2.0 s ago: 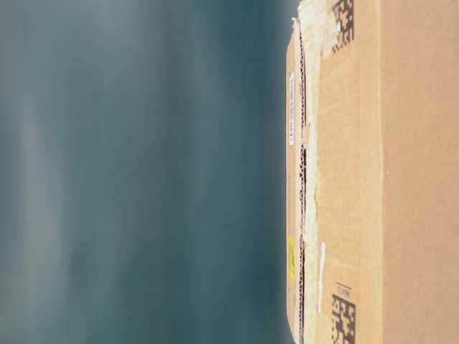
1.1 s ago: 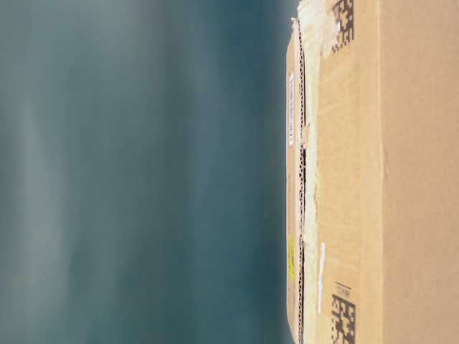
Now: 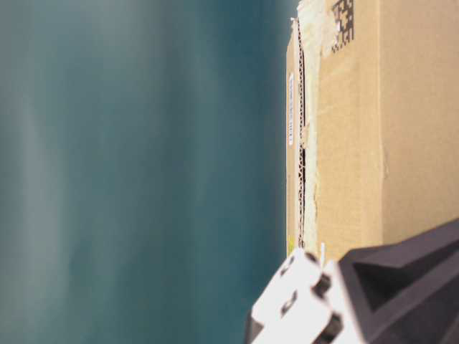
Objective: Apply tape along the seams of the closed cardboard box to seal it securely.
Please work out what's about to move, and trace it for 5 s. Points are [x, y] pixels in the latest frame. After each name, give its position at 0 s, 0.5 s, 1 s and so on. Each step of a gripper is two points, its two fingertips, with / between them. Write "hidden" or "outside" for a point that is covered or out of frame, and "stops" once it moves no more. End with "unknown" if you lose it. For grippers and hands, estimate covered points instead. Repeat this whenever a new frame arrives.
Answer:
strip of brown tape: hidden hidden [456, 214] [288, 50] [214, 70] [235, 114] [267, 141] [296, 164] [298, 167] [298, 169] [300, 170]
left gripper: [458, 211]/[458, 265] [458, 276]/[458, 283] [458, 221]/[458, 224] [249, 94]/[263, 90] [176, 114]/[187, 110] [202, 152]/[211, 152] [242, 178]/[250, 180] [281, 202]/[288, 206] [286, 205]/[294, 209] [288, 207]/[296, 211] [290, 208]/[298, 213]
right gripper: outside outside outside outside outside outside outside outside [119, 70]/[127, 69] [161, 142]/[171, 141] [222, 174]/[232, 172]

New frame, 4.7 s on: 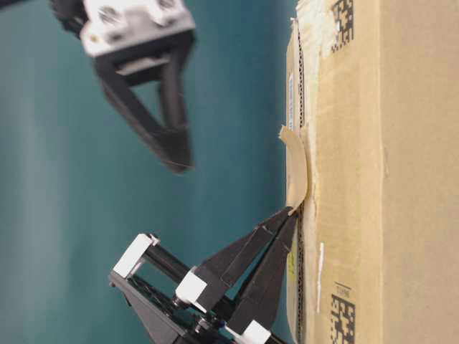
strip of brown tape: [298, 169] [302, 171] [305, 172] [305, 173] [306, 174] [310, 175] [311, 180] [311, 183] [309, 183] [304, 183] [304, 183]
left gripper: [289, 207]/[297, 211] [291, 209]/[299, 215] [292, 210]/[300, 216] [281, 202]/[300, 216] [263, 182]/[306, 219] [270, 171]/[314, 221] [277, 183]/[314, 238] [244, 199]/[284, 251] [179, 192]/[219, 218] [181, 197]/[196, 203] [243, 185]/[252, 190]
right gripper: [177, 171]/[188, 169] [251, 177]/[261, 174] [297, 180]/[307, 177] [298, 178]/[308, 175] [301, 174]/[311, 171] [306, 171]/[315, 168] [308, 168]/[317, 166] [308, 168]/[317, 166] [281, 167]/[290, 164] [231, 167]/[239, 164] [262, 182]/[270, 179]

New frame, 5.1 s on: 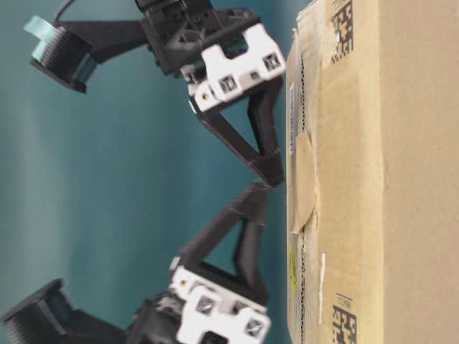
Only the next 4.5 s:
strip of brown tape: [304, 183] [312, 183] [310, 184] [309, 184] [309, 184] [317, 184] [325, 183] [319, 184] [313, 184] [310, 184]
left gripper: [258, 183]/[268, 187] [308, 187]/[314, 191] [303, 186]/[311, 191] [297, 185]/[307, 190] [295, 188]/[307, 194] [308, 207]/[319, 212] [321, 227]/[331, 231] outside outside outside
right gripper: [273, 186]/[280, 183] [305, 192]/[313, 189] [302, 188]/[310, 185] [298, 183]/[307, 181] [297, 176]/[307, 173] [310, 155]/[319, 152] [323, 134]/[332, 131] outside outside outside

